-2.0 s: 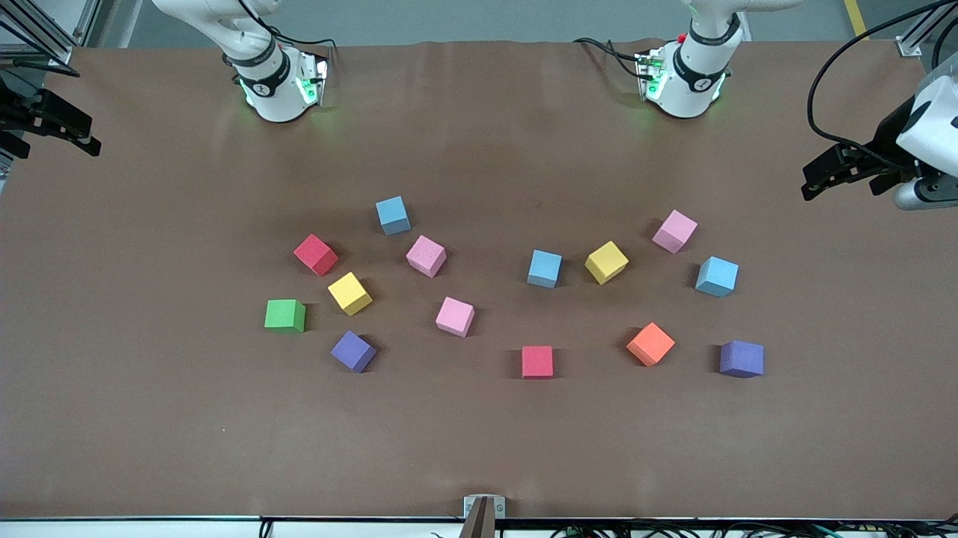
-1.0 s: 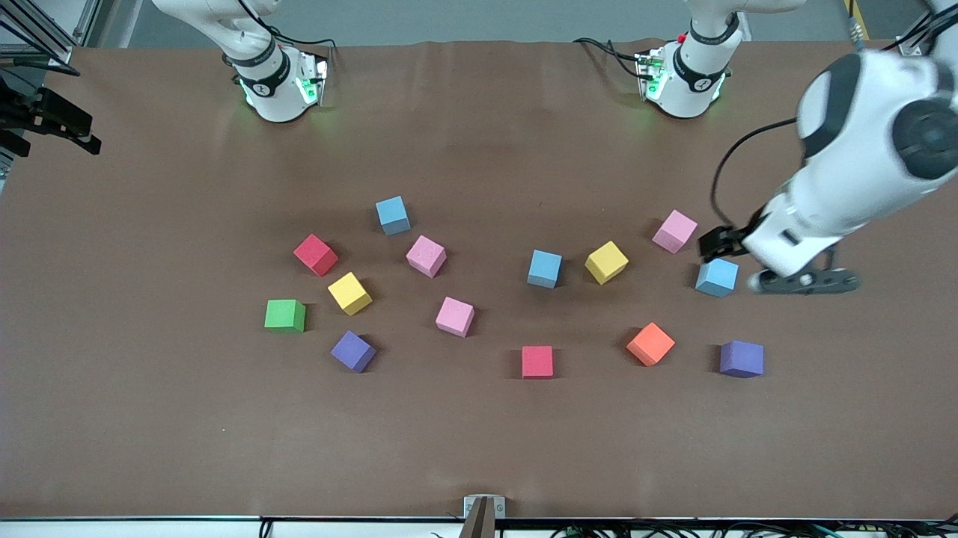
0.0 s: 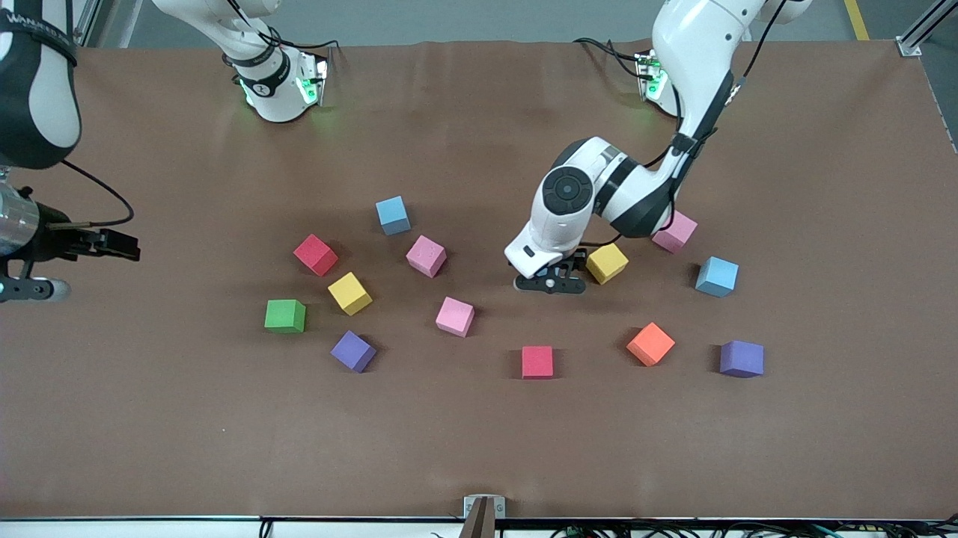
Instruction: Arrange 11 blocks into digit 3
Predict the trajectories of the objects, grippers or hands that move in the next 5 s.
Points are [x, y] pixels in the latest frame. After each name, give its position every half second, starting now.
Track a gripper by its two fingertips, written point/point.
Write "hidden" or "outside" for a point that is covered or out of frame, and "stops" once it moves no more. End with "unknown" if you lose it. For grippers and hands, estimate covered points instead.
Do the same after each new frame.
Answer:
light blue block: [545, 269] [545, 269] [545, 269] [545, 269] [537, 266] hidden hidden hidden hidden hidden [493, 199]
pink block: [427, 256] [427, 256] [427, 256] [427, 256] [428, 256] [427, 257] [427, 259] [425, 259] [423, 261] [408, 254] [403, 235]
robot's left gripper: [524, 269]/[564, 272] [521, 259]/[559, 265] [523, 258]/[559, 266] [519, 265]/[554, 272] [509, 259]/[534, 261] [476, 212]/[500, 214] [479, 192]/[503, 194] [481, 193]/[504, 195] [478, 197]/[501, 197] [480, 200]/[503, 201] [474, 200]/[509, 201]
robot's right gripper: [78, 254]/[135, 255] [152, 266]/[203, 278] [244, 267]/[285, 286] [328, 257]/[365, 278] [377, 242]/[414, 258] [397, 247]/[432, 263] [403, 252]/[436, 268] [413, 249]/[439, 264] [415, 253]/[431, 265] [399, 243]/[411, 259] [395, 222]/[405, 241]

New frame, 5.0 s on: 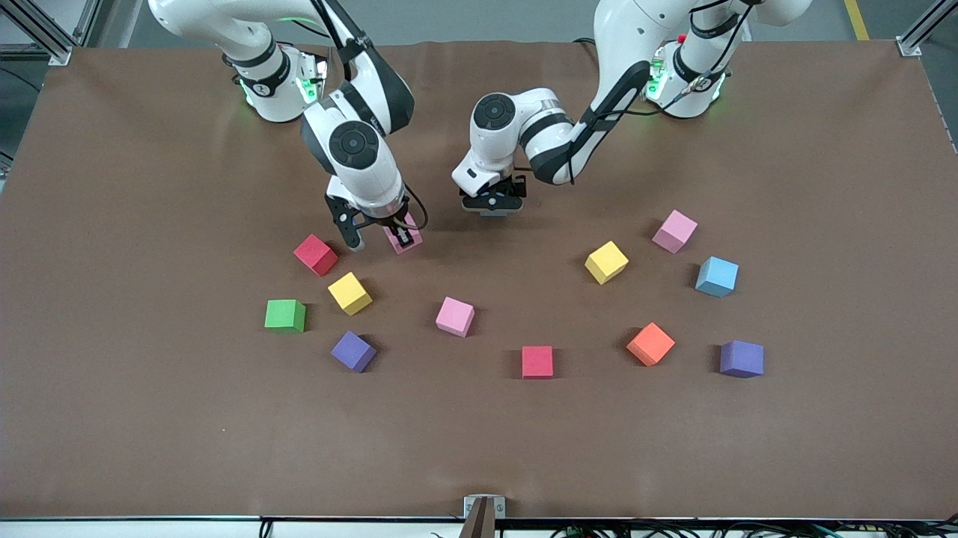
pink block: [403, 235] [404, 227] [423, 215] [428, 207] [438, 200] [452, 196] [458, 197] stops
yellow block: [606, 263] [606, 263] [606, 263] [606, 263] [606, 263] [606, 263] [606, 263] [602, 265] [568, 247] [536, 223] [525, 211]
robot's left gripper: [474, 200]/[509, 201] [475, 207]/[512, 207] [514, 258]/[554, 249] [607, 309]/[641, 287] [624, 311]/[655, 286] [615, 297]/[642, 270] [600, 287]/[628, 262] [595, 276]/[612, 259] [564, 260]/[574, 239] [535, 236]/[537, 212] [529, 223]/[526, 200]
robot's right gripper: [395, 222]/[405, 241] [397, 213]/[404, 234] [418, 202]/[422, 222] [425, 196]/[426, 216] [437, 188]/[437, 207] [451, 184]/[451, 202] [456, 186]/[457, 205] stops

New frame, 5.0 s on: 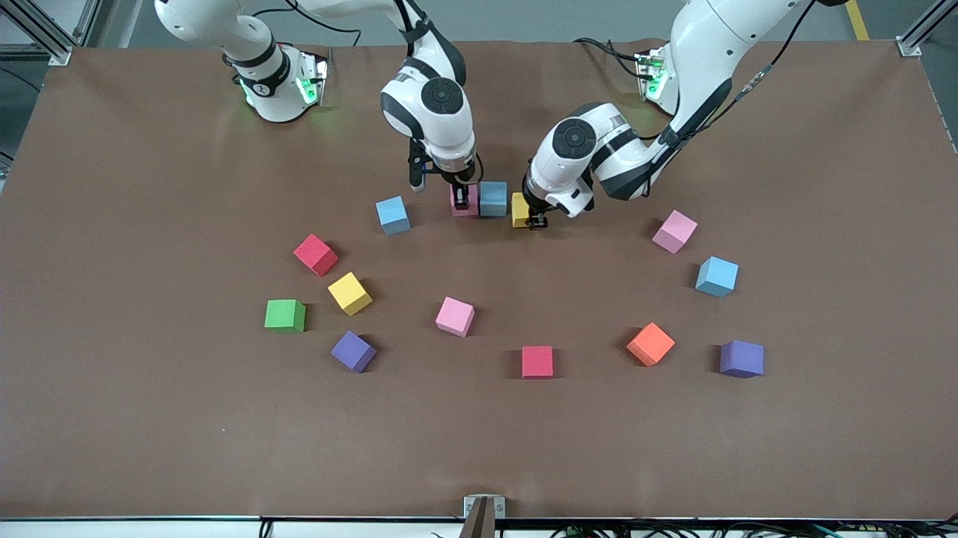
robot's left gripper: [529, 223]/[527, 200] [524, 216]/[522, 193] [523, 212]/[521, 190] [522, 211]/[520, 188] [521, 210]/[520, 188] [521, 213]/[519, 185] [519, 218]/[517, 184] [512, 221]/[511, 185] [517, 236]/[515, 197] [567, 280]/[580, 239] [636, 315]/[663, 279]
robot's right gripper: [463, 188]/[464, 206] [463, 189]/[464, 207] [464, 189]/[465, 208] [464, 189]/[465, 207] [464, 187]/[465, 210] [461, 181]/[464, 214] [457, 179]/[462, 212] [448, 175]/[454, 209] [417, 191]/[427, 227] [350, 240]/[368, 274] [332, 270]/[354, 300]

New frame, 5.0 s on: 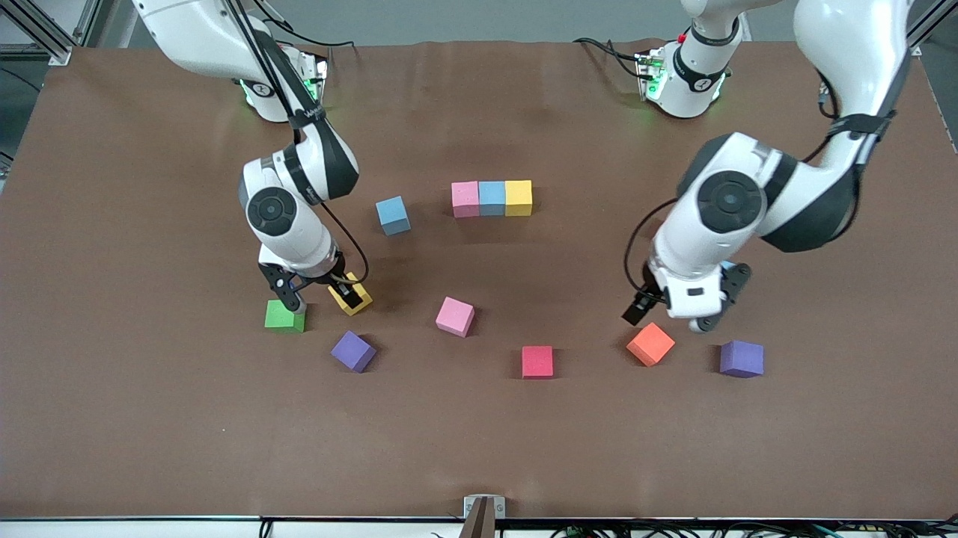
yellow block: [350, 293] [350, 293] [350, 293] [354, 291] [394, 271] [431, 245] [448, 239] [458, 236] hidden hidden hidden
robot's left gripper: [635, 315]/[663, 279] [721, 315]/[765, 289] [789, 302]/[845, 285] [802, 261]/[865, 248] [856, 207]/[919, 197] [840, 190]/[902, 182] stops
robot's right gripper: [332, 270]/[354, 300] [335, 281]/[360, 308] [329, 284]/[354, 309] [336, 291]/[352, 304] [381, 274]/[402, 277] [419, 252]/[440, 251] [435, 249]/[456, 246] [442, 248]/[463, 244] [447, 243]/[468, 239] stops

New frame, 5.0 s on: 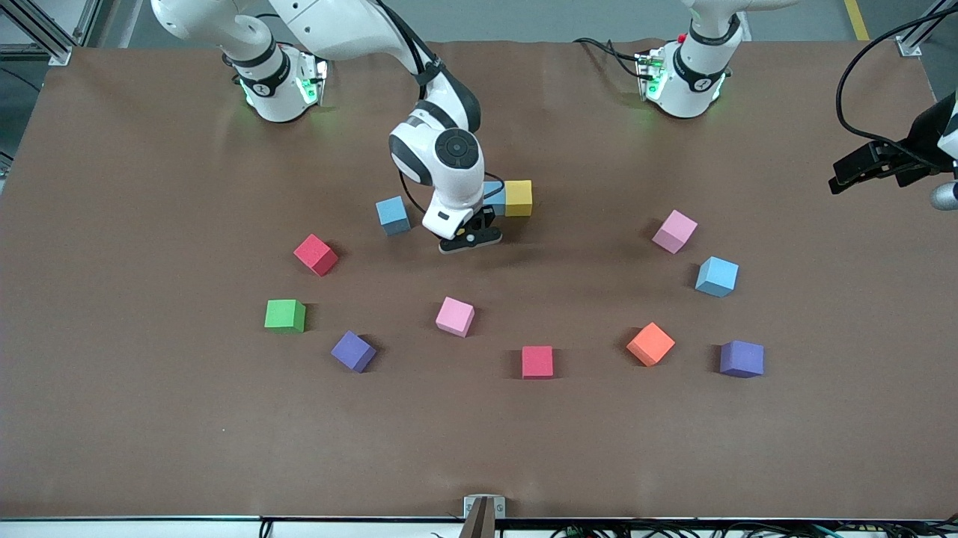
robot's left gripper: [833, 189]/[895, 182] [833, 189]/[894, 182] [833, 189]/[894, 182] [832, 189]/[893, 182] [832, 189]/[893, 182] [832, 189]/[893, 182] [833, 192]/[895, 185] [834, 193]/[895, 186] [833, 211]/[894, 204] stops
robot's right gripper: [453, 238]/[473, 234] [455, 236]/[475, 231] [457, 234]/[477, 229] [457, 233]/[477, 229] [457, 233]/[477, 229] [458, 232]/[477, 228] [453, 232]/[480, 226] [448, 232]/[485, 225] [339, 283]/[383, 289] [352, 255]/[391, 270] [353, 219]/[377, 248]

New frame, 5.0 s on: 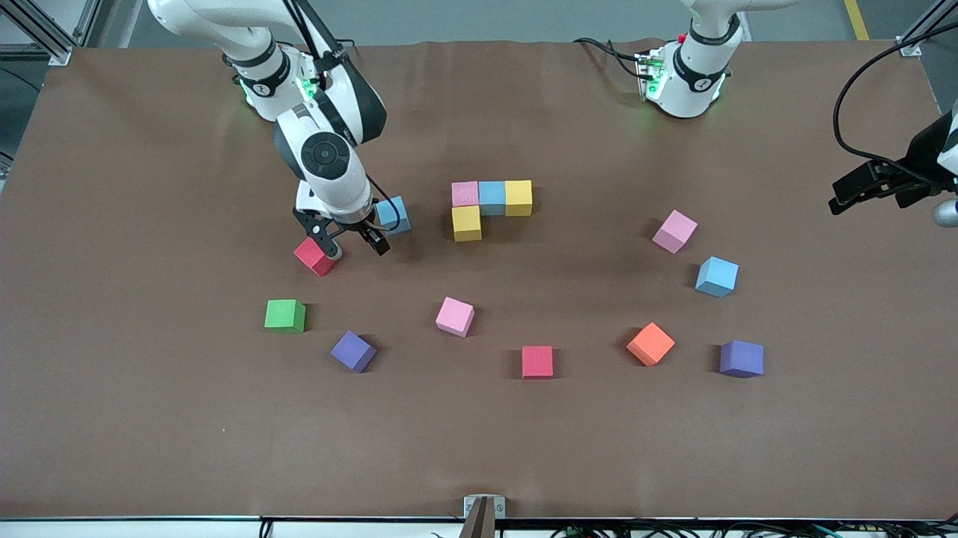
light blue block: [392, 215] [392, 215] [392, 215] [392, 215] [392, 215] [392, 215] [406, 222] [438, 242] [457, 247] hidden hidden
robot's left gripper: [834, 210]/[895, 203] [833, 210]/[895, 203] [824, 209]/[886, 204] [824, 209]/[885, 204] [825, 209]/[887, 204] [825, 209]/[886, 204] [810, 224]/[869, 219] [764, 277]/[814, 273] [676, 321]/[720, 310] [592, 353]/[636, 348] [548, 356]/[587, 356]
robot's right gripper: [353, 219]/[377, 248] [364, 208]/[379, 240] [383, 193]/[397, 225] [382, 195]/[395, 226] [382, 198]/[394, 226] [385, 205]/[392, 222] [392, 213]/[407, 225] [422, 234]/[443, 239] [444, 244]/[465, 244] [451, 251]/[472, 250] [454, 252]/[475, 251]

